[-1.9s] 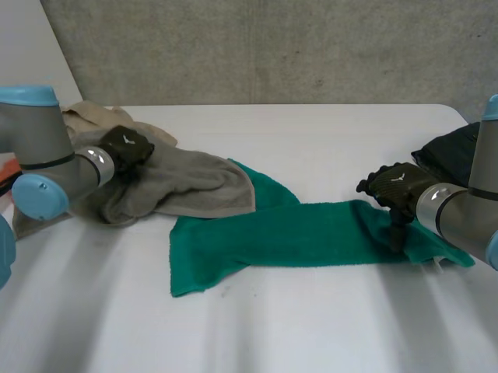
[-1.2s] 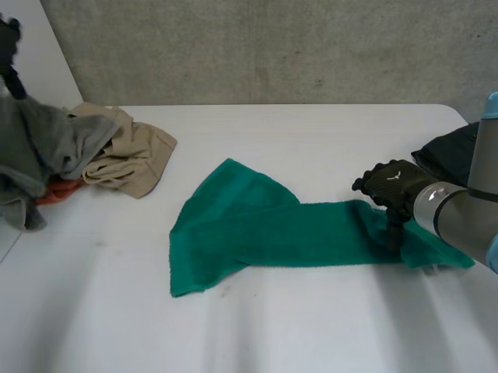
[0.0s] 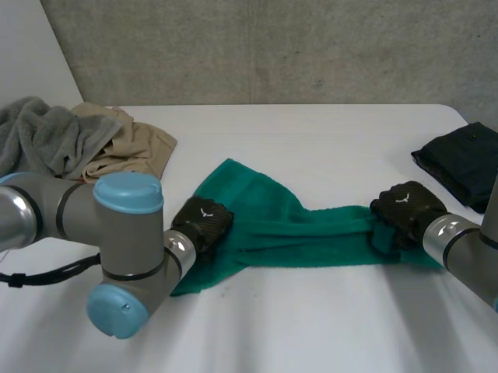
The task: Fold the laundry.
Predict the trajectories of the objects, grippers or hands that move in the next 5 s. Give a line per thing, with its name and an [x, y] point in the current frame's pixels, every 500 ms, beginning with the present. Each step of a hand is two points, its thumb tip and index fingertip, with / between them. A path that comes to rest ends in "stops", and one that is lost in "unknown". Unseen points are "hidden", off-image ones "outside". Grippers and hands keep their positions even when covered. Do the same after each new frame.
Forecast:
green towel: [282, 230] [302, 210] [310, 204] [310, 204] [310, 203] [310, 201] [310, 200] [310, 200] [311, 199] [316, 190] [321, 181]
left robot hand: [212, 256]/[230, 225] [189, 202]/[206, 164] [223, 274]/[254, 214] [238, 288]/[268, 238] [237, 275]/[261, 229] [230, 243]/[250, 210] [237, 250]/[265, 207] [254, 260]/[280, 221] [250, 245]/[273, 211] [247, 226]/[266, 200] [245, 207]/[259, 189]
right robot hand: [397, 243]/[377, 218] [412, 145]/[399, 124] [419, 185]/[392, 127] [422, 244]/[391, 183] [422, 253]/[391, 191] [422, 254]/[390, 191] [423, 252]/[391, 189] [420, 257]/[387, 193] [419, 259]/[385, 196] stops

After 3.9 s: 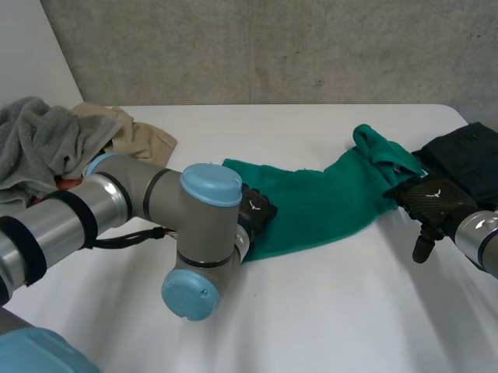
green towel: [310, 200] [315, 192] [320, 183] [310, 174] [264, 173] [244, 194] [255, 151] [277, 111] [300, 72] [277, 173] [277, 180]
left robot hand: [251, 249]/[275, 214] [248, 230]/[268, 203] [245, 211]/[260, 192] [236, 167]/[248, 150] [215, 117]/[231, 86] [181, 117]/[196, 86] [174, 80]/[192, 51] [150, 43]/[165, 25] [126, 6]/[138, 0] [147, 164]/[157, 150] [135, 163]/[145, 149]
right robot hand: [419, 259]/[385, 196] [419, 260]/[385, 197] [419, 261]/[385, 198] [403, 256]/[376, 193] [348, 240]/[349, 182] [376, 236]/[362, 192] [357, 192]/[351, 170] [401, 113]/[393, 93] [446, 34]/[436, 16] [388, 222]/[376, 202] [376, 241]/[370, 201]

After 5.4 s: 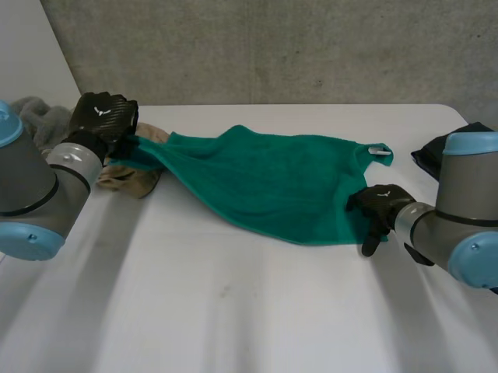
green towel: [272, 182] [268, 178] [266, 179] [268, 183] [259, 192] [249, 201] [241, 173] [214, 154] [236, 185] [240, 197] [253, 197]
left robot hand: [123, 153]/[133, 140] [121, 154]/[131, 141] [124, 163]/[135, 150] [125, 168]/[135, 154] [120, 190]/[132, 176] [116, 211]/[128, 197] [125, 126]/[138, 111] [118, 70]/[130, 56] [118, 174]/[132, 160] [121, 185]/[134, 172] [116, 187]/[128, 175]
right robot hand: [366, 252]/[349, 207] [366, 217]/[351, 188] [373, 200]/[360, 183] [367, 232]/[351, 201] [387, 244]/[362, 206] [406, 256]/[373, 210] [371, 250]/[353, 212] [357, 218]/[345, 198] [422, 246]/[408, 234] [404, 242]/[391, 222] [407, 228]/[390, 203]

